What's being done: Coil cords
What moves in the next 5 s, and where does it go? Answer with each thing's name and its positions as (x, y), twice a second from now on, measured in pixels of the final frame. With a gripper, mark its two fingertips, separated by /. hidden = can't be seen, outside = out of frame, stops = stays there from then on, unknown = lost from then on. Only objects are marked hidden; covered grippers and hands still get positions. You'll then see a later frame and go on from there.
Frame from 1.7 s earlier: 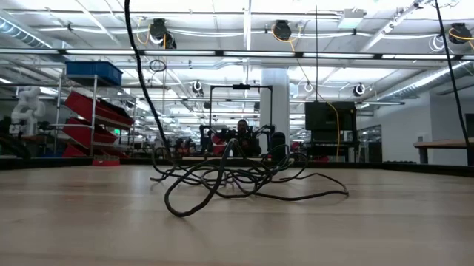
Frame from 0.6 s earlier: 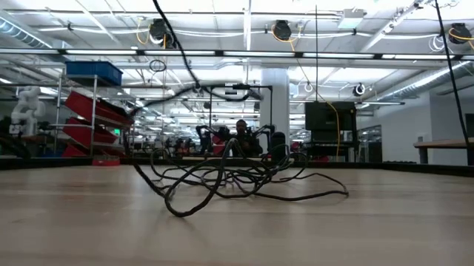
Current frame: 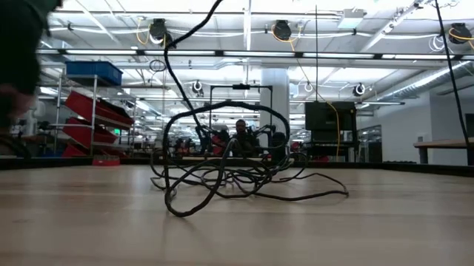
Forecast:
right gripper: outside outside (211, 21)/(209, 11) (192, 26)/(188, 13) outside outside outside outside outside outside outside

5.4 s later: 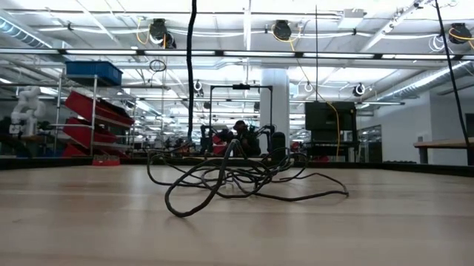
black cord: (230, 166) (226, 167) (221, 168) (218, 168) (218, 168) (215, 171) (218, 168) (221, 166) stops

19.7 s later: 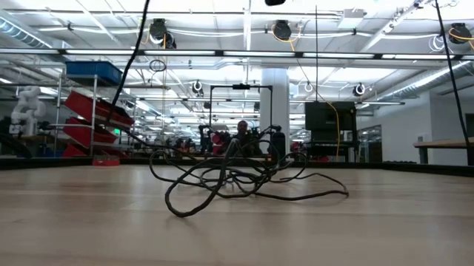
black cord: (223, 163) (224, 163) (225, 161) (225, 161) (224, 161) (224, 161) (225, 161) (224, 161) (226, 160) (229, 158) (232, 157)

